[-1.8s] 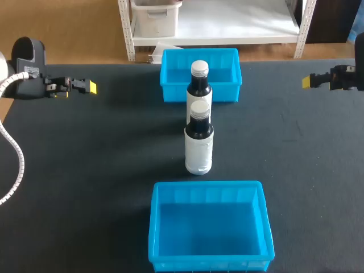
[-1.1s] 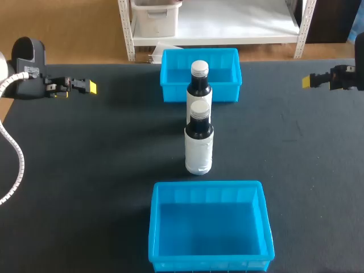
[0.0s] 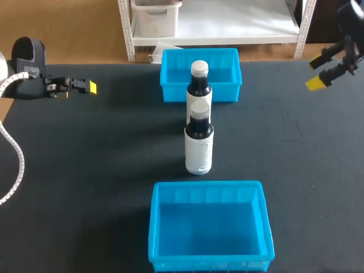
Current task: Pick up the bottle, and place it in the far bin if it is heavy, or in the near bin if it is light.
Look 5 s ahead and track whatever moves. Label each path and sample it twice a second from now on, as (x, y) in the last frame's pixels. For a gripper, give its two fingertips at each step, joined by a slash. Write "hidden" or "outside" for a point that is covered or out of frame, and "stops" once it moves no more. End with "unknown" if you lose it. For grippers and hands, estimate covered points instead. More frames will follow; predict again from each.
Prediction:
dark bottle with white label and cap: (199, 139) (199, 139) (199, 139) (199, 139) (199, 139) (199, 139) (199, 139) (199, 139) (199, 138) (201, 137) (206, 130)
robot's right gripper: (308, 86)/(311, 67) (280, 100)/(271, 81) (252, 118)/(246, 95) (223, 128)/(223, 103) (209, 133)/(209, 108) (200, 135)/(199, 110) (194, 135)/(194, 111) (194, 134)/(193, 113) (194, 130)/(193, 117) (194, 129)/(193, 117) (196, 125)/(195, 113)

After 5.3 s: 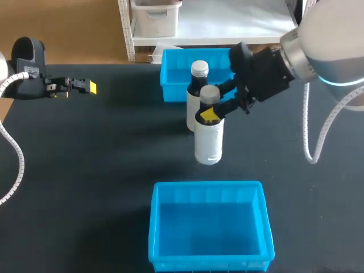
dark bottle with white label and cap: (209, 126) (240, 112) (269, 95) (286, 72) (277, 52) (253, 42) (228, 31) (205, 34) (189, 42) (184, 49) (182, 55)
robot's right gripper: (203, 116)/(203, 104) (232, 102)/(233, 89) (265, 85)/(265, 72) (286, 61)/(286, 49) (278, 34)/(278, 23) (256, 16)/(256, 5) (226, 14)/(224, 4) (199, 25)/(198, 14) (183, 34)/(183, 23) (177, 41)/(179, 30) (175, 45)/(178, 36)

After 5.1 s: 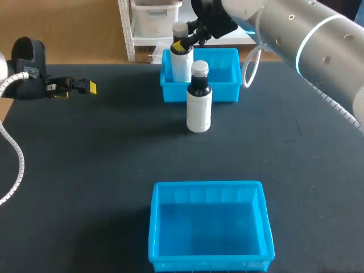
robot's right gripper: (175, 47)/(178, 37) (175, 47)/(179, 37) (179, 51)/(189, 32) (213, 51)/(218, 34) (238, 64)/(233, 49) (232, 76)/(225, 62) (221, 80)/(214, 67) (213, 89)/(206, 75) (205, 93)/(199, 77) (197, 93)/(195, 76) (195, 93)/(194, 75)

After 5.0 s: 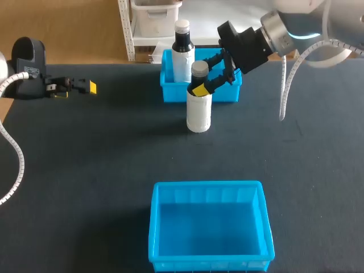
dark bottle with white label and cap: (199, 98) (199, 98) (200, 99) (204, 96) (213, 88) (235, 80) (263, 77) (278, 60) (277, 40) (254, 25) (234, 24)
robot's right gripper: (195, 93)/(194, 75) (194, 90)/(194, 77) (193, 88)/(193, 79) (196, 85)/(196, 76) (208, 75)/(208, 65) (231, 66)/(231, 57) (259, 62)/(260, 54) (281, 50)/(284, 41) (273, 22)/(277, 13) (247, 9)/outside (228, 10)/(230, 1)

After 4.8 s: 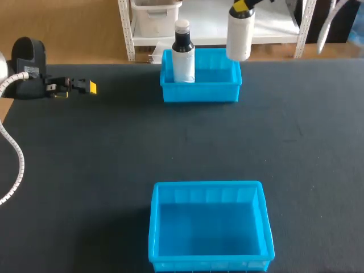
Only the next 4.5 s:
dark bottle with white label and cap: (241, 22) (227, 28) (220, 36) (216, 42) (216, 48) (215, 52) stops
robot's right gripper: (234, 8)/outside (220, 16)/(222, 8) (213, 23)/(216, 15) (210, 29)/(213, 21) (210, 37)/(213, 29) (209, 40)/(212, 33) (209, 43)/(212, 35) (208, 44)/(214, 32) (216, 45)/(224, 29) (244, 42)/(248, 28)

